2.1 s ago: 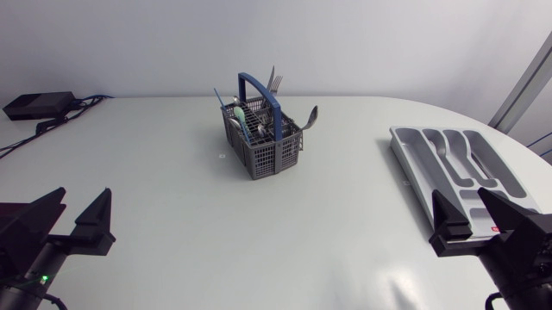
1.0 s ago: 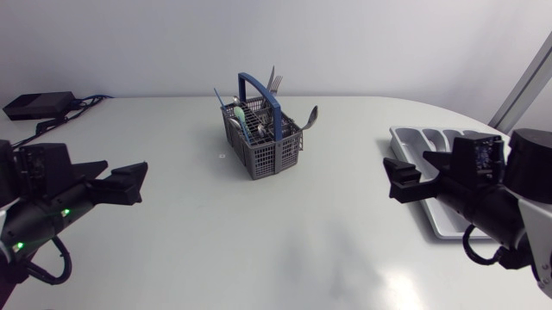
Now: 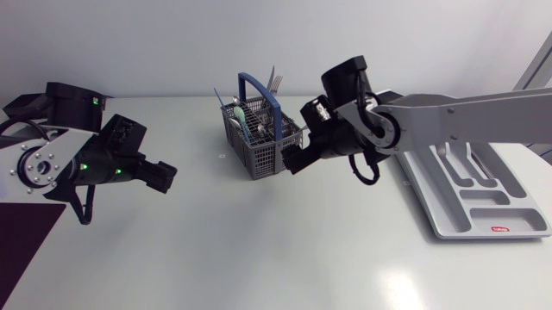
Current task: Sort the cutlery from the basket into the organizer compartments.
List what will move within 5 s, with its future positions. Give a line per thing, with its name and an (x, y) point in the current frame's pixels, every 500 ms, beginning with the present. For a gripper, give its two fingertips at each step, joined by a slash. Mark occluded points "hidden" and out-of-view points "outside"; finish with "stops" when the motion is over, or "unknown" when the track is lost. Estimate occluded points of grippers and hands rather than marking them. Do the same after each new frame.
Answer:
gray cutlery basket with blue handle: (262, 134) (262, 134) (263, 141) (284, 171) (294, 183) (294, 183) (291, 182) (278, 177) (269, 173) stops
blue straw: (226, 111) (226, 111) (225, 118) (241, 147) (248, 159) (248, 159) (245, 160) (232, 167) (227, 181) stops
blue straw: (249, 145) (249, 145) (254, 152) (282, 189) (292, 205) (292, 205) (294, 203) (300, 195) (305, 184) stops
white plastic spoon: (242, 135) (242, 135) (245, 143) (267, 177) (275, 190) (275, 190) (275, 190) stops
robot's left gripper: (147, 163)/(179, 179) (156, 152)/(185, 167) (157, 153)/(185, 166) (159, 153)/(187, 167) (202, 141)/(220, 150) (230, 154)/(234, 155) (243, 163)/(246, 164) (228, 176)/(230, 178) (216, 189)/(218, 191) (185, 161)/(192, 173) (208, 156)/(217, 175)
robot's right gripper: (285, 159)/(315, 143) (268, 128)/(285, 120) (279, 138)/(284, 135) (319, 186)/(326, 181) (353, 201)/(371, 182) (354, 202)/(355, 201) (337, 201)/(337, 201) (329, 177)/(329, 177) (320, 163)/(320, 163) (338, 169)/(353, 157) (340, 185)/(361, 163)

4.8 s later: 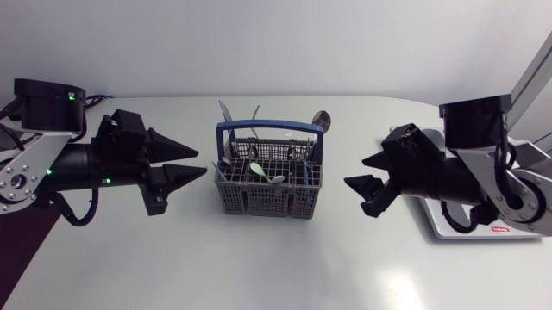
blue straw: (227, 181) (227, 181) (227, 181) (228, 179) (213, 149) (218, 135) (250, 146) (267, 151) (285, 156) (319, 168) (391, 163)
robot's left gripper: (199, 160)/(208, 178) (219, 166)/(227, 185) (222, 175)/(225, 182) (224, 172)/(225, 175) (214, 144)/(215, 146) (200, 105)/(201, 108) (253, 134)/(255, 136) (284, 146)/(285, 148) (290, 140)/(291, 141) (268, 93)/(286, 99) (258, 94)/(285, 114)
robot's right gripper: (343, 183)/(363, 164) (336, 193)/(357, 168) (334, 204)/(354, 180) (335, 206)/(355, 181) (332, 211)/(351, 185) (331, 200)/(352, 172) (307, 193)/(326, 164) (289, 189)/(307, 165) (289, 182)/(294, 176) (310, 192)/(311, 191) (386, 182)/(387, 182)

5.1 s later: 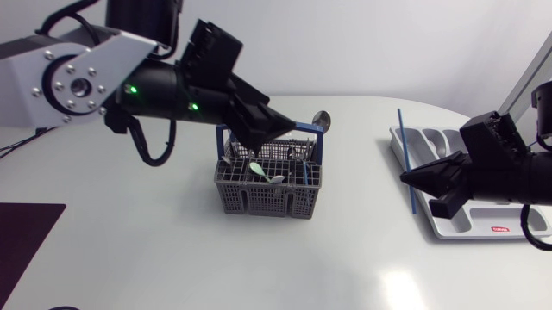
blue straw: (407, 161) (441, 167) (433, 176) (432, 185) (433, 188) (433, 188) (433, 188) (433, 188) (433, 188) (433, 188) hidden
blue straw: (305, 184) (305, 184) (305, 184) (305, 184) (305, 185) (305, 185) (305, 186) (305, 169) (306, 133) (312, 149) (318, 158)
robot's left gripper: (268, 109)/(295, 136) (280, 139)/(302, 174) (281, 149)/(299, 185) (293, 158)/(310, 194) (302, 165)/(311, 184) (307, 181)/(310, 187) (309, 183)/(310, 185) (307, 169)/(308, 170) (302, 123)/(304, 125) (304, 135)/(306, 136) (310, 142)/(311, 143)
robot's right gripper: (400, 180)/(401, 179) (435, 180)/(436, 180) (430, 188)/(431, 188) (422, 189)/(433, 188) (419, 182)/(447, 179) (414, 184)/(444, 179) (411, 184)/(440, 178) (401, 177)/(432, 165) (366, 174)/(394, 149) (327, 182)/(347, 155) (312, 180)/(322, 167)

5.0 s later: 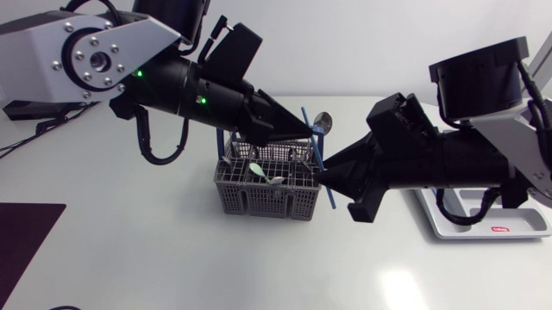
blue straw: (318, 158) (318, 163) (360, 164) (417, 170) (439, 177) (437, 184) (431, 193) stops
robot's left gripper: (310, 142)/(311, 143) (302, 131)/(307, 134) (251, 75)/(276, 80) (252, 106)/(279, 139) (262, 141)/(278, 185) (266, 150)/(276, 194) (275, 162)/(280, 189) (277, 176)/(278, 183) (275, 177)/(276, 180) (276, 164)/(277, 172) (274, 170)/(271, 191)
robot's right gripper: (312, 180)/(322, 167) (314, 176)/(315, 175) (350, 185)/(350, 184) (417, 180)/(418, 180) (437, 187)/(437, 186) (431, 191)/(436, 191) (421, 186)/(445, 183) (416, 178)/(446, 172) (405, 178)/(437, 168) (398, 181)/(431, 168) (396, 186)/(429, 174)

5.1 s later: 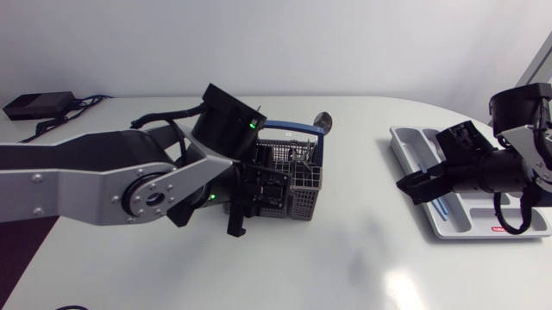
gray cutlery basket with blue handle: (269, 175) (269, 175) (269, 174) (268, 178) (265, 186) (263, 193) (263, 193) (262, 192) (259, 187) (256, 184) (255, 183)
robot's left gripper: (272, 174)/(268, 195) (279, 174)/(275, 187) (276, 178)/(276, 179) (273, 171)/(273, 171) (270, 159)/(269, 159) (268, 193)/(268, 193) (269, 194)/(269, 194) (267, 195)/(267, 195) (262, 183)/(262, 183) (256, 180)/(256, 181) (255, 171)/(256, 173)
robot's right gripper: (395, 187)/(427, 174) (390, 191)/(422, 178) (388, 193)/(420, 180) (388, 192)/(419, 178) (385, 192)/(417, 175) (385, 201)/(417, 183) (384, 204)/(416, 187) (381, 206)/(413, 187) (358, 218)/(387, 191) (323, 241)/(345, 205) (308, 241)/(329, 204)

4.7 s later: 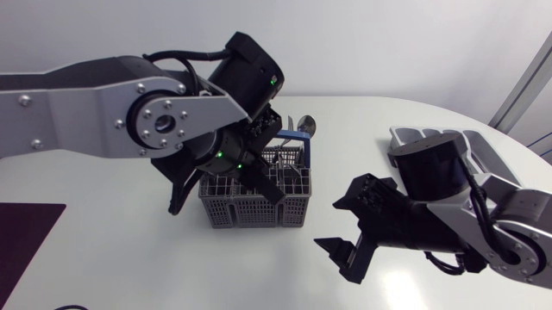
white plastic spoon: hidden hidden (256, 165) (283, 160) (305, 157) (317, 156) (321, 159) (322, 166) (341, 185) (392, 203) (450, 210)
robot's left gripper: (254, 173)/(255, 174) (254, 169)/(256, 170) (250, 154)/(252, 156) (268, 143)/(270, 144) (290, 157)/(292, 158) (301, 142)/(303, 143) (303, 144)/(305, 145) (300, 144)/(308, 146) (268, 115)/(300, 121) (247, 92)/(270, 125) (254, 132)/(258, 179)
robot's right gripper: (314, 244)/(335, 207) (308, 240)/(329, 203) (308, 238)/(330, 201) (308, 222)/(333, 182) (306, 174)/(338, 141) (305, 161)/(325, 142) (308, 158)/(317, 150) (309, 156)/(311, 154) (317, 173)/(319, 171) (377, 192)/(378, 190) (427, 214)/(428, 211)

